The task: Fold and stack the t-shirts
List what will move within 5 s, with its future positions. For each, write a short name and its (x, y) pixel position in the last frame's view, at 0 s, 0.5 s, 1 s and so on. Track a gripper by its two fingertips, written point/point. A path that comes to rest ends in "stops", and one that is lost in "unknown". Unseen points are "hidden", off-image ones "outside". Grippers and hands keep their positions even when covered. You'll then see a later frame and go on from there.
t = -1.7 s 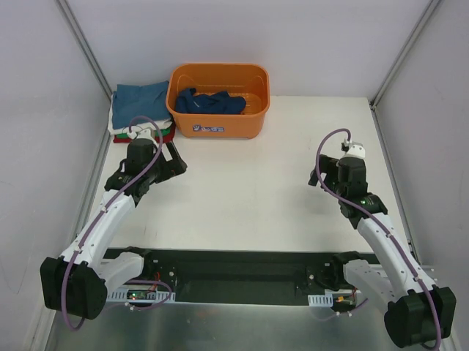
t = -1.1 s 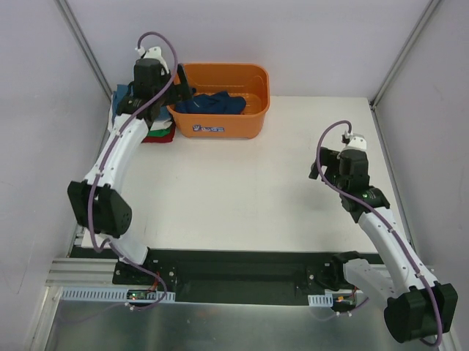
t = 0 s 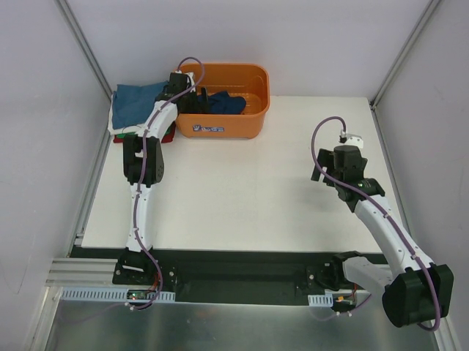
dark blue printed t-shirt: (210, 102) (208, 95) (206, 88) (215, 82) (231, 84) (236, 131) (244, 195) (245, 197) (245, 197) (250, 197) (255, 197)
robot's left gripper: (191, 116)/(210, 113) (202, 116)/(202, 116) (203, 75)/(204, 75) (219, 57)/(219, 57) (232, 23)/(233, 24) (242, 45)/(242, 46) (286, 153)/(291, 155) (251, 164)/(270, 170) (212, 225)/(233, 226) (215, 239)/(226, 239) (214, 242)/(225, 243)
robot's right gripper: (318, 171)/(343, 177) (321, 172)/(347, 178) (325, 169)/(352, 175) (325, 167)/(352, 174) (322, 165)/(349, 171) (320, 168)/(346, 174) (321, 173)/(347, 180) (305, 167)/(330, 172) (274, 173)/(295, 175) (289, 176)/(289, 176) (314, 179)/(314, 179)

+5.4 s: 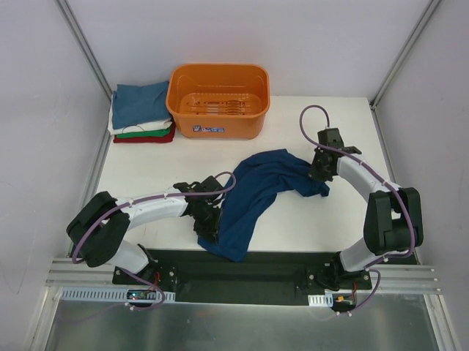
dark blue printed t-shirt: (256, 197) (257, 194) (260, 175) (273, 158) (286, 178) (288, 185) (288, 186) (288, 186) (288, 186) (283, 189) (277, 193)
robot's left gripper: (215, 242)/(217, 242) (213, 235)/(214, 235) (190, 155)/(190, 155) (164, 135)/(165, 135) (186, 129)/(187, 129) (187, 154)/(210, 148) (169, 189)/(190, 178) (182, 185)/(193, 178) (197, 182)/(200, 180) (191, 193)/(191, 193) (180, 210)/(181, 210)
robot's right gripper: (313, 179)/(313, 179) (319, 176)/(319, 176) (340, 167)/(340, 167) (377, 152)/(377, 152) (376, 135)/(376, 135) (328, 139)/(351, 147) (325, 176)/(348, 187) (320, 185)/(343, 196) (324, 185)/(347, 197) (325, 185)/(348, 197) (318, 198)/(342, 208)

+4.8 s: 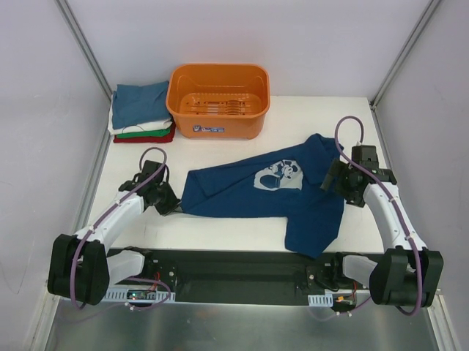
dark blue printed t-shirt: (277, 193) (277, 193) (277, 193) (277, 193) (274, 188) (275, 165) (275, 165) (276, 165) (276, 164) (272, 150) (288, 162)
robot's left gripper: (181, 210)/(182, 209) (182, 204)/(183, 204) (182, 196)/(182, 196) (184, 187)/(185, 187) (184, 189)/(185, 188) (186, 177)/(187, 177) (188, 176)/(189, 176) (188, 177)/(189, 176) (188, 176)/(188, 176) (179, 132)/(179, 132) (141, 101)/(142, 101)
robot's right gripper: (323, 190)/(346, 201) (304, 225)/(328, 234) (293, 180)/(315, 186) (303, 196)/(327, 204) (297, 205)/(320, 211) (301, 170)/(323, 175) (292, 211)/(315, 218) (285, 203)/(296, 209) (298, 206)/(298, 206) (356, 145)/(356, 145) (445, 106)/(445, 106)

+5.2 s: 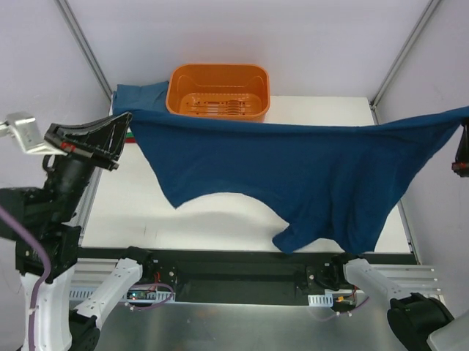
dark blue printed t-shirt: (297, 172) (275, 186) (250, 202) (249, 196) (248, 201) (248, 203) stops
robot's left gripper: (128, 108)/(128, 108) (120, 103)/(121, 103) (178, 134)/(178, 134) (180, 136)/(181, 136) (174, 143)/(174, 143) (170, 155)/(170, 155) (154, 167)/(177, 158) (157, 161)/(179, 150) (158, 166)/(180, 156) stops
robot's right gripper: outside (468, 105)/(468, 105) (331, 135)/(331, 135) (312, 136)/(312, 136) (313, 163)/(313, 163) (311, 191)/(311, 191) (303, 208)/(322, 210) (273, 209)/(284, 206) (282, 206)/(291, 205) (283, 209)/(292, 206) (289, 209)/(291, 208)

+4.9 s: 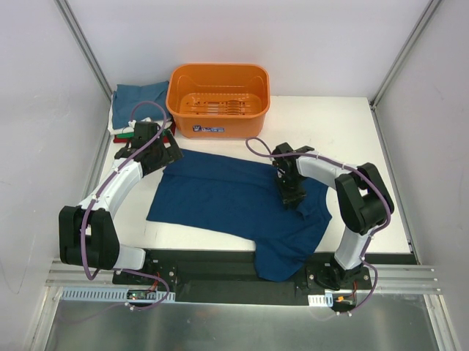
robot's left gripper: (158, 166)/(180, 156) (158, 166)/(180, 156) (157, 166)/(180, 155) (156, 166)/(179, 156) (171, 159)/(192, 149) (178, 165)/(198, 155) (174, 163)/(194, 153) (173, 163)/(192, 152) (171, 159)/(191, 147) (178, 154)/(196, 143) (178, 160)/(196, 148)
robot's right gripper: (287, 209)/(292, 208) (289, 209)/(289, 209) (276, 209)/(276, 209) (269, 205)/(289, 205) (309, 191)/(318, 195) (308, 195)/(313, 198) (313, 198)/(313, 198) (323, 199)/(324, 200) (312, 178)/(330, 186) (293, 170)/(312, 181) (304, 161)/(323, 174)

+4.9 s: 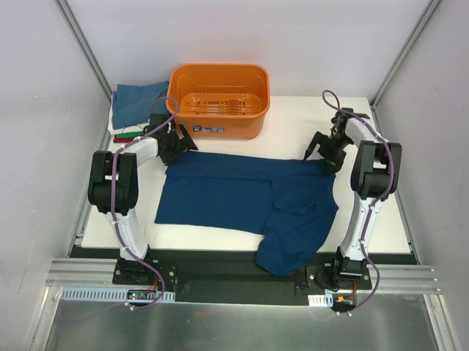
dark blue printed t-shirt: (255, 203) (262, 194) (267, 189) stops
orange plastic basket: (218, 100) (218, 104) (220, 115) (221, 121) (225, 109) (227, 101) stops
robot's left gripper: (178, 160)/(196, 148) (177, 154)/(194, 142) (167, 167)/(188, 154) (175, 187)/(195, 176) (196, 135)/(201, 133) (193, 139)/(209, 132) (168, 210)/(190, 196) (168, 215)/(175, 209) (172, 211)/(177, 207) (175, 208)/(176, 207) (175, 208)/(176, 208)
robot's right gripper: (304, 162)/(322, 175) (304, 143)/(322, 154) (318, 149)/(340, 158) (303, 172)/(326, 179) (305, 174)/(328, 180) (306, 172)/(329, 178) (298, 198)/(322, 200) (294, 203)/(318, 206) (295, 205)/(319, 207) (281, 236)/(304, 228) (290, 263)/(309, 257)

